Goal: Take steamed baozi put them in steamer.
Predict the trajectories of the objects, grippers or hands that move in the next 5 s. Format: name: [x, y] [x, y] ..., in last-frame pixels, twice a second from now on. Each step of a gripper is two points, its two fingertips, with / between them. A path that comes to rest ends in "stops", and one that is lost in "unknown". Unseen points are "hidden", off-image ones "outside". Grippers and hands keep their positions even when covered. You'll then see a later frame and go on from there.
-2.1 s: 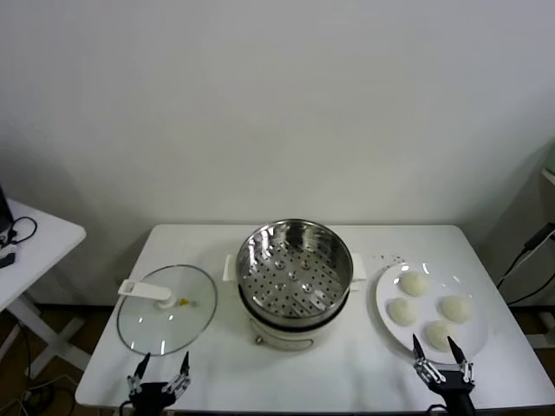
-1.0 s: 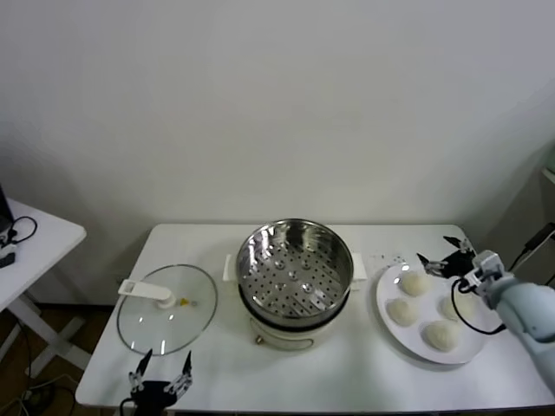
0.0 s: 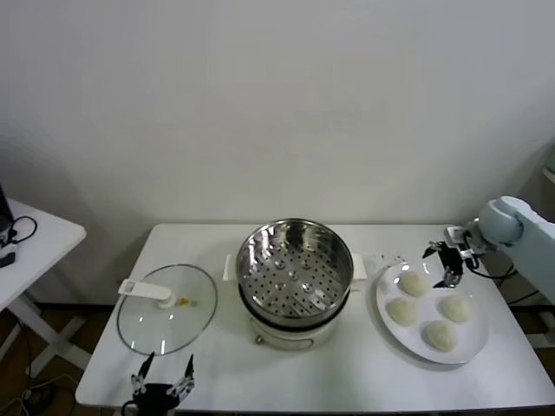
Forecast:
white steamed baozi: [414, 283] [414, 283] [414, 283] [411, 283] [397, 256] [383, 230] [353, 232] [319, 241] [292, 248] stops
robot's right gripper: [422, 260]/[432, 290] [412, 266]/[424, 293] [409, 269]/[420, 295] [407, 272]/[417, 294] [411, 257]/[422, 279] [372, 218]/[390, 238] [314, 221]/[339, 234] [286, 241]/[311, 247] [278, 249]/[303, 253] [273, 245]/[305, 251] [311, 219]/[343, 235]

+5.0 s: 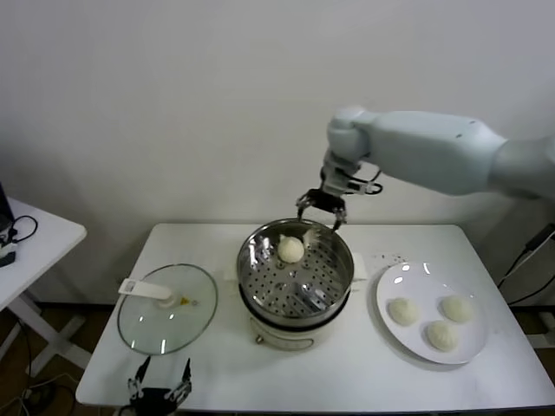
white steamed baozi: [402, 311] [402, 311] [402, 311] [402, 311] [402, 311] [401, 310] [398, 288] [369, 242] [309, 240] [278, 259] [269, 268]
robot's right gripper: [311, 219]/[343, 235] [383, 243]/[404, 273] [402, 278]/[414, 311] [399, 291]/[408, 323] [398, 297]/[405, 327] [398, 299]/[405, 324] [391, 272]/[401, 298] [359, 230]/[371, 257] [299, 234]/[311, 262] [270, 251]/[280, 276] [265, 260]/[274, 284]

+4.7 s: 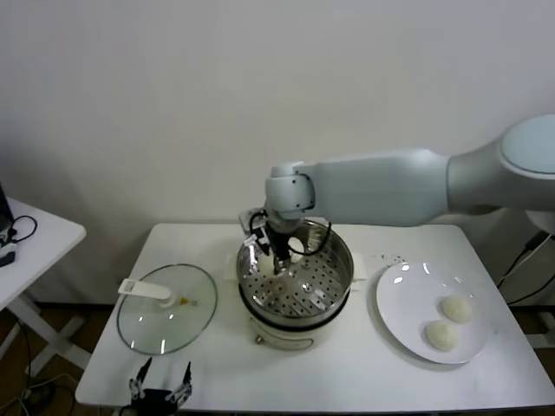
white steamed baozi: [441, 335] [441, 335] [441, 335] [441, 335] [441, 335] [441, 335] [441, 335] [441, 335] [437, 325] [427, 304] [385, 252]
robot's left gripper: [150, 360]/[187, 363] [149, 360]/[187, 363] [148, 361]/[186, 363] [150, 361]/[188, 365] [152, 361]/[190, 365] [152, 366]/[190, 370] [150, 368]/[188, 373] stops
robot's right gripper: [267, 254]/[276, 279] [263, 261]/[272, 286] [270, 251]/[281, 282] [340, 239]/[356, 272] [410, 277]/[427, 313] [430, 306]/[445, 342] [441, 319]/[455, 354] [437, 321]/[451, 355] [435, 316]/[446, 343] [419, 292]/[432, 317] [375, 235]/[397, 257]

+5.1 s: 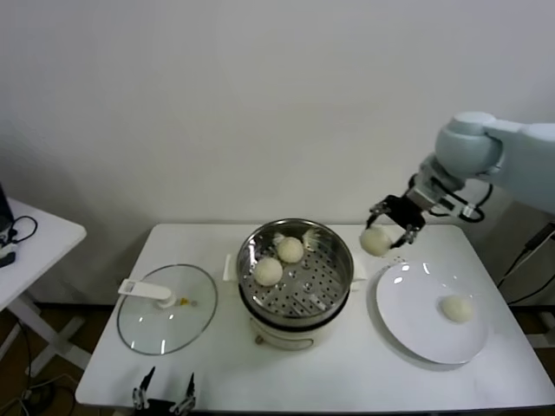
white steamed baozi: [376, 241] [322, 265] [311, 278] [300, 290] [291, 300] stops
robot's left gripper: [153, 369]/[191, 374] [152, 368]/[190, 373] [152, 367]/[190, 371] [152, 367]/[189, 371] [150, 367]/[188, 371] [148, 366]/[186, 370] [148, 368]/[186, 372] [145, 370]/[183, 374] [142, 374]/[181, 379] stops
robot's right gripper: [363, 231]/[387, 252] [308, 260]/[336, 272] [287, 291]/[315, 299] [280, 299]/[307, 305] [273, 292]/[308, 301] [317, 256]/[351, 273] [405, 240]/[431, 269] [449, 268]/[468, 300] [455, 289]/[473, 320] [452, 293]/[469, 324] [449, 295]/[463, 319]

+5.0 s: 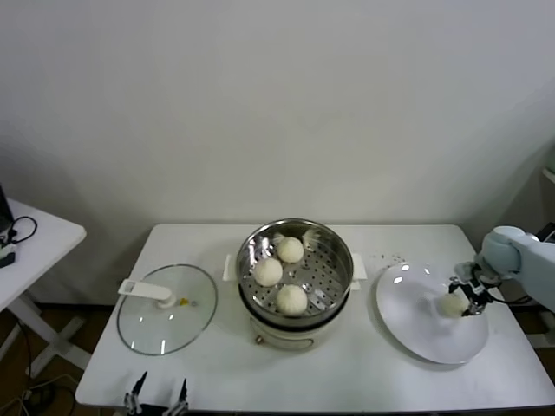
white steamed baozi: [453, 305] [447, 287] [397, 252] [348, 236] [328, 257] [322, 269] stops
robot's left gripper: [144, 374]/[182, 379] [145, 372]/[183, 378] [147, 372]/[185, 377] [143, 370]/[182, 375] [145, 371]/[183, 375] [143, 371]/[181, 376] [141, 371]/[180, 375] [139, 369]/[177, 373] [143, 364]/[182, 368] [149, 363]/[187, 367] [148, 363]/[186, 367]
robot's right gripper: [449, 295]/[463, 319] [443, 282]/[455, 303] [405, 236]/[418, 259] [347, 223]/[359, 248] [325, 247]/[337, 270] [320, 261]/[331, 283] [317, 259]/[333, 288] [325, 239]/[338, 271] [332, 213]/[327, 249] [364, 213]/[345, 245] [370, 217]/[341, 242]

